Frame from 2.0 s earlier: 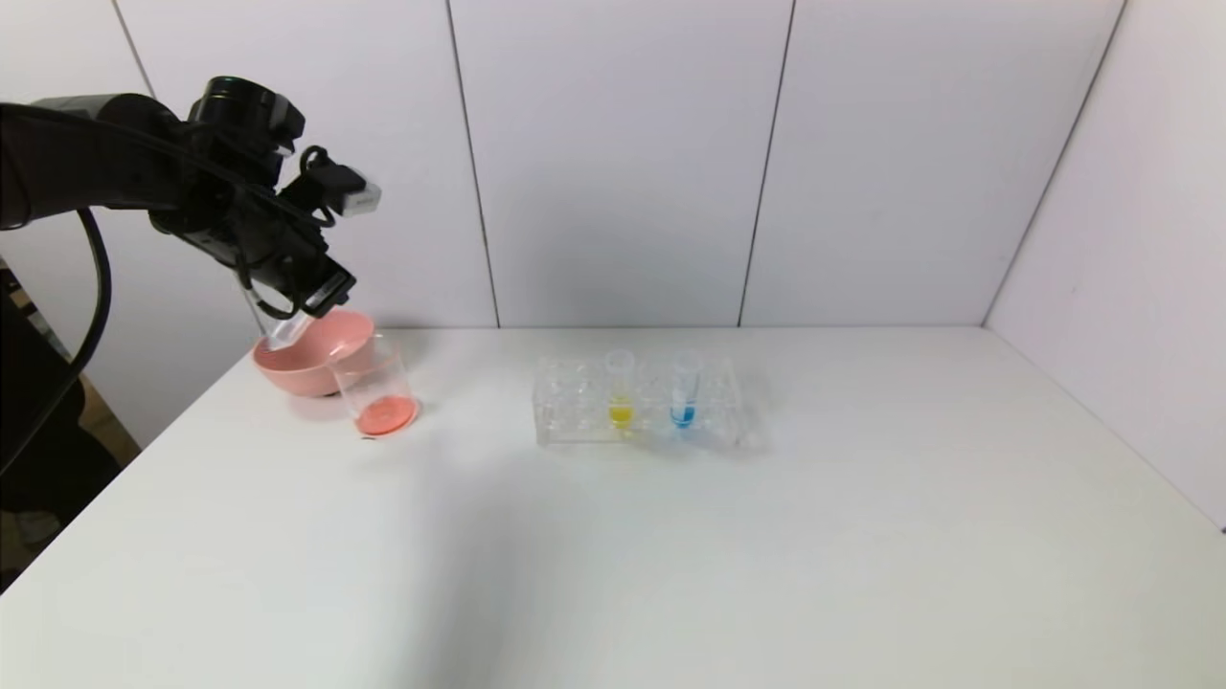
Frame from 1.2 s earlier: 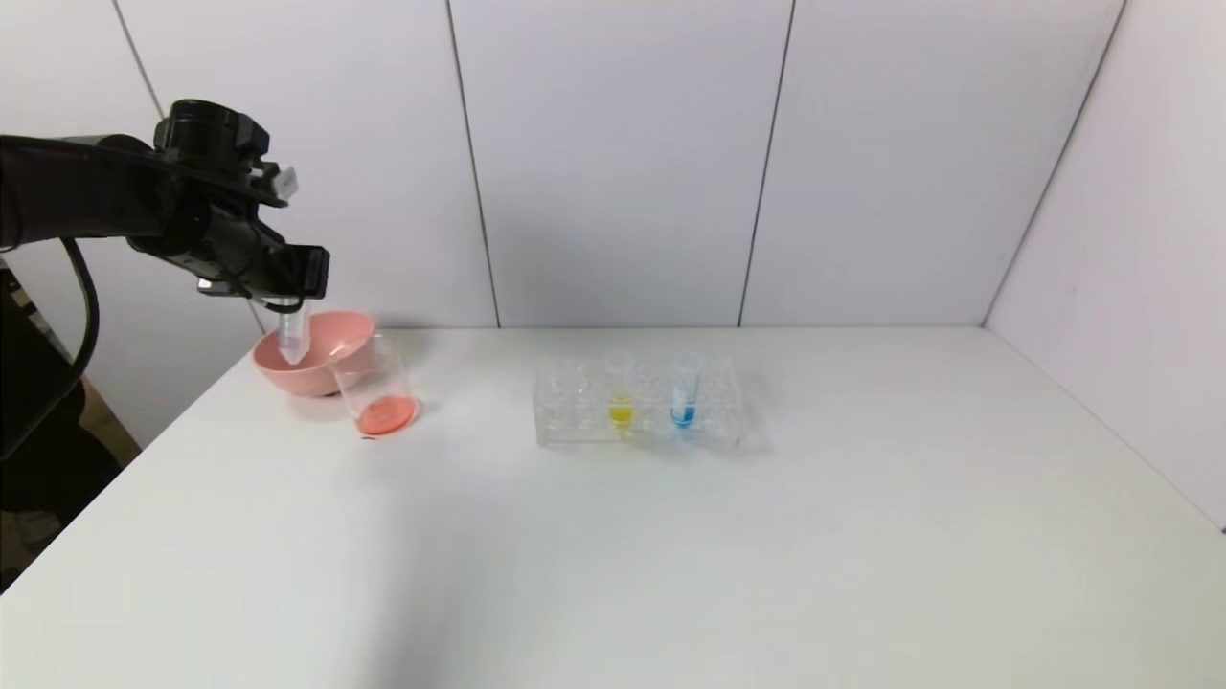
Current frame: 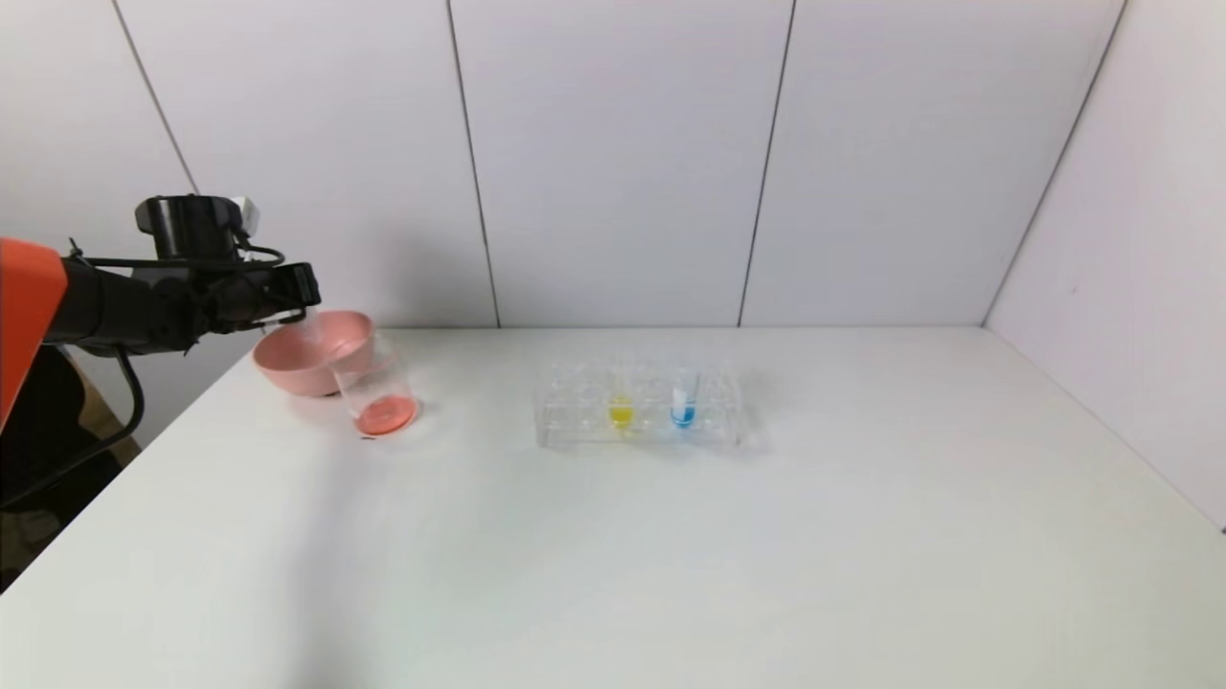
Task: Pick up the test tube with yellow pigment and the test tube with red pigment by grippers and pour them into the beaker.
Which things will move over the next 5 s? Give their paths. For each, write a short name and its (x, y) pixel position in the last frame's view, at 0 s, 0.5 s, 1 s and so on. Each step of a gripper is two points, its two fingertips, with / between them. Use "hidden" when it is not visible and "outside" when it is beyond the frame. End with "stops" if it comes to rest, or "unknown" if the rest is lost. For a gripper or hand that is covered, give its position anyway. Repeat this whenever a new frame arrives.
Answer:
empty clear test tube: (308, 327) (312, 333) (316, 337) (321, 341) (328, 344) (329, 344) (329, 344) (329, 344) hidden hidden hidden
robot's left gripper: (292, 287)/(309, 283) (296, 293)/(312, 289) (297, 304)/(314, 300) (279, 306)/(330, 296) (261, 291)/(331, 280) (266, 266)/(341, 256) (299, 249)/(378, 243) (366, 280)/(447, 287) (460, 323)/(541, 348) (508, 367)/(588, 403) (554, 369)/(633, 406)

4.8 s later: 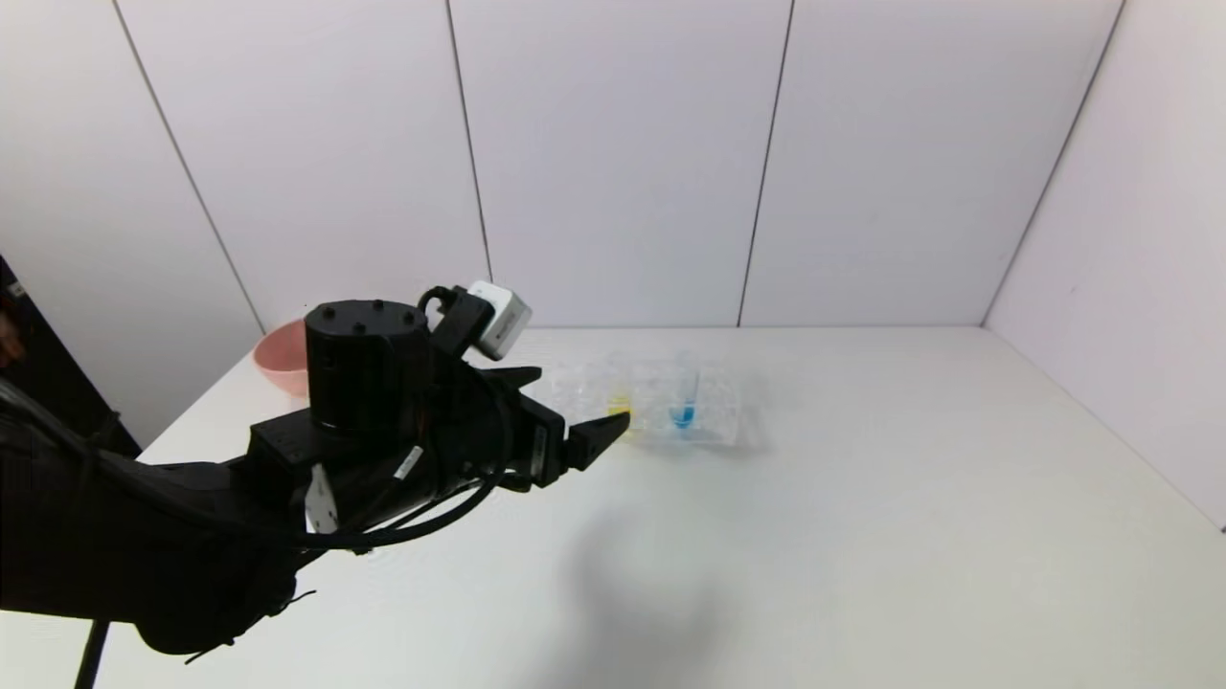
robot's left gripper: (537, 379)/(616, 417) (566, 364)/(645, 397) (577, 359)/(655, 385) (577, 358)/(657, 374) (578, 361)/(656, 374) (581, 362)/(658, 374) (581, 363)/(657, 374) (587, 366)/(648, 376) (609, 371)/(627, 374) stops

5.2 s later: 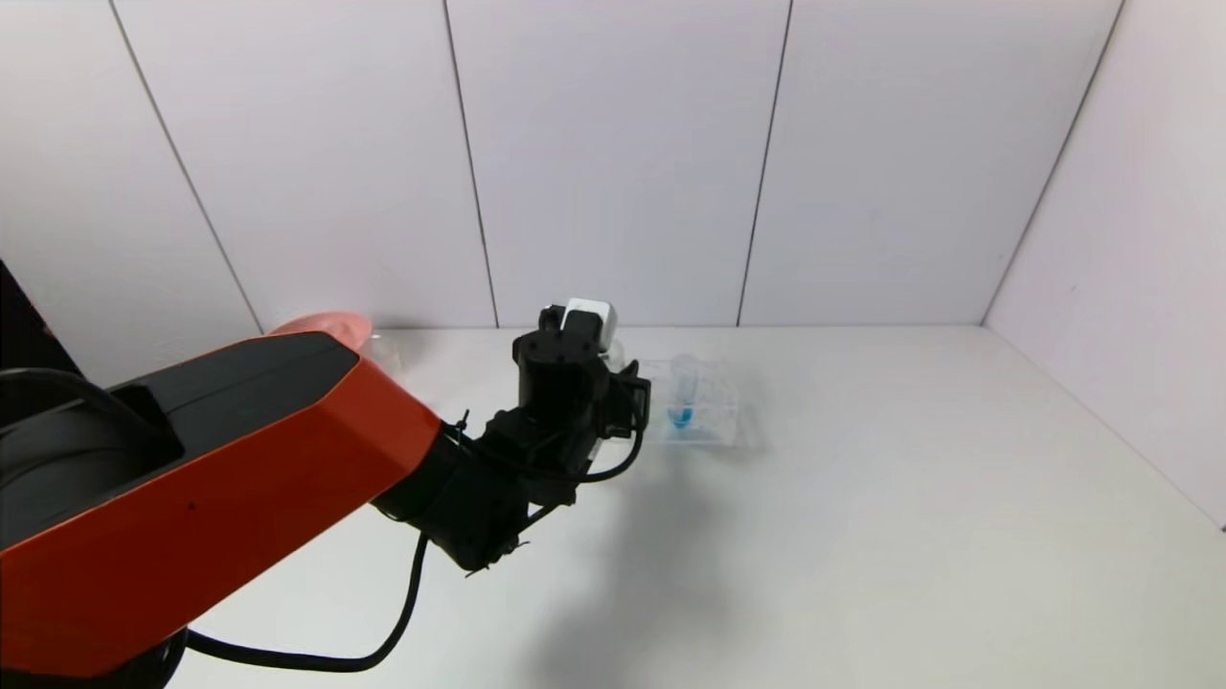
test tube with yellow pigment: (613, 383) (602, 363) (586, 334) (568, 304) (526, 284) (476, 265) (414, 267) (352, 271) (288, 276) (236, 293) (217, 302)
robot's left gripper: (603, 359)/(622, 362) (597, 340)/(617, 343) (589, 310)/(611, 315) (573, 274)/(597, 279) (548, 260)/(573, 265) (487, 249)/(512, 253) (416, 245)/(441, 248) (353, 251)/(377, 254) (287, 260)/(310, 261) (232, 275)/(254, 275) (221, 286)/(242, 286)

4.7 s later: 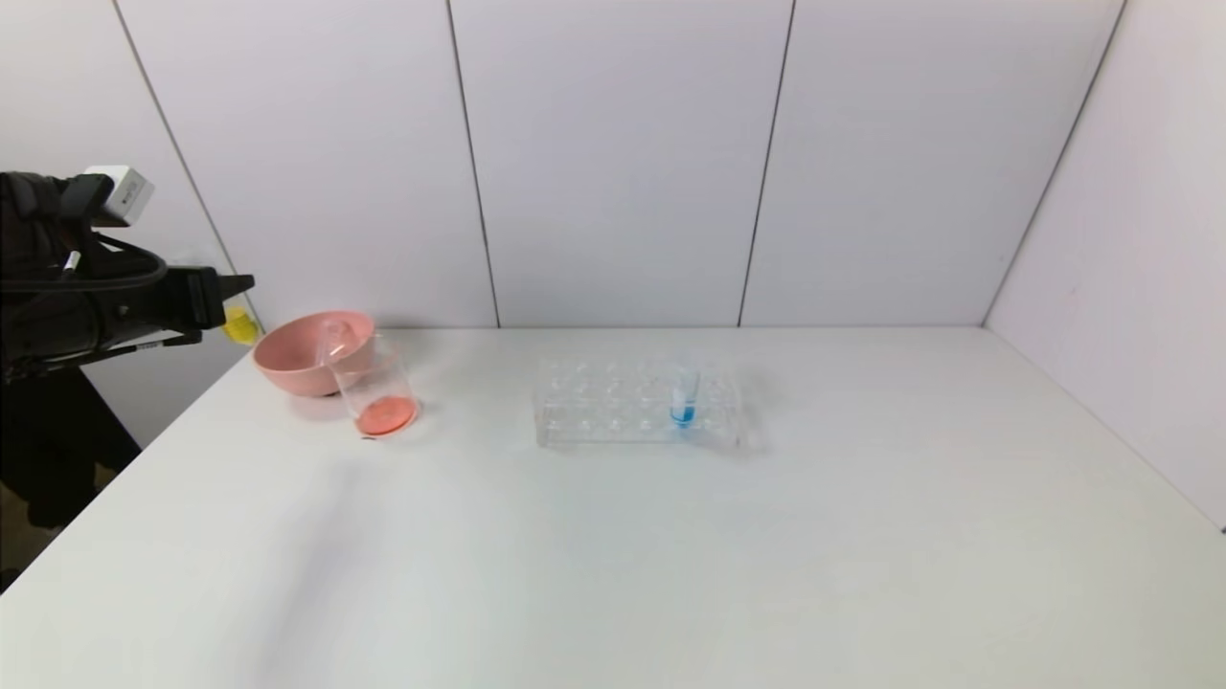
test tube with yellow pigment: (220, 299) (215, 306) (212, 312) (209, 318) (206, 319) (208, 319) (217, 322) (226, 326) (245, 328) (259, 329) (261, 328)
robot's left gripper: (222, 280)/(243, 280) (222, 288)/(242, 289) (219, 296)/(237, 299) (224, 302)/(238, 311) (226, 306)/(235, 319) (230, 304)/(236, 319) (247, 313)/(252, 328) (249, 316)/(253, 333) (274, 317)/(277, 334) (281, 320)/(284, 337) (286, 319)/(288, 336)

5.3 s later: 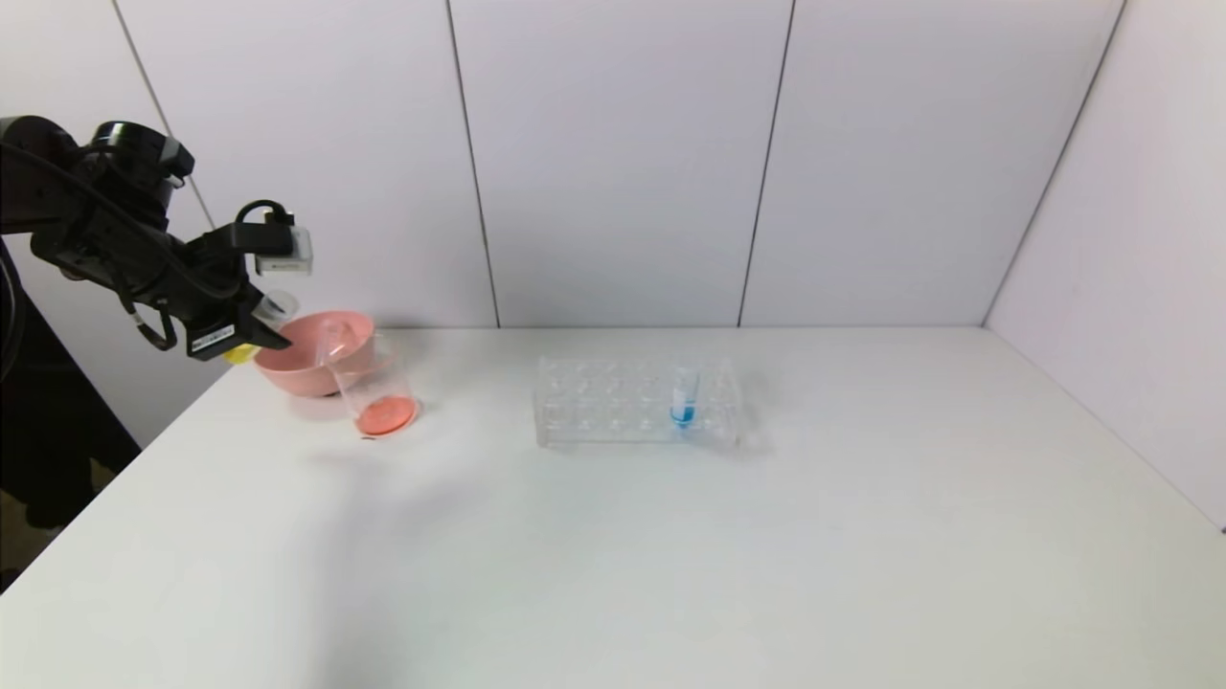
test tube with yellow pigment: (261, 329) (260, 332) (259, 335) (268, 335) (272, 335) (274, 335) (283, 339) (285, 341) stops
robot's left gripper: (281, 321)/(284, 339) (284, 325)/(286, 343) (279, 327)/(282, 346) (287, 327)/(290, 346) (293, 326)/(295, 345) (295, 326)/(297, 345) (298, 329)/(299, 348) (300, 333)/(301, 352) (302, 335)/(303, 354) stops

